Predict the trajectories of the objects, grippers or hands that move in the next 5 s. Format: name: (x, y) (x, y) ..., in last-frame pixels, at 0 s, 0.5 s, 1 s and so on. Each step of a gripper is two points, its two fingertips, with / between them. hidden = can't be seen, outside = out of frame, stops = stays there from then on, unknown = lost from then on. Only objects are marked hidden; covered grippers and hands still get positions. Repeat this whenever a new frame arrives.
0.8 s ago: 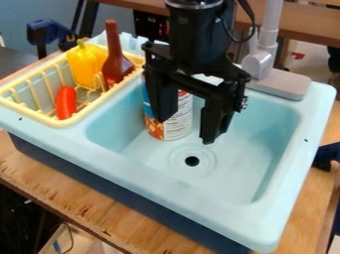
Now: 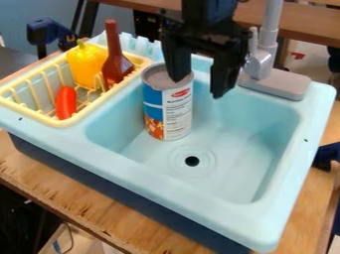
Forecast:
blue and white tin can: (168, 101) (168, 101) (168, 101) (168, 101) (168, 102) (168, 102) (160, 111) (149, 122) (141, 129) (138, 131) (134, 133)
black robot gripper: (181, 79)/(216, 96) (175, 68)/(209, 83) (170, 57)/(201, 71) (168, 51)/(198, 62) (170, 57)/(199, 68) (174, 66)/(202, 76) (166, 85)/(195, 95) (155, 108)/(184, 117) (145, 114)/(176, 122) (139, 96)/(170, 105) (133, 78)/(164, 88)

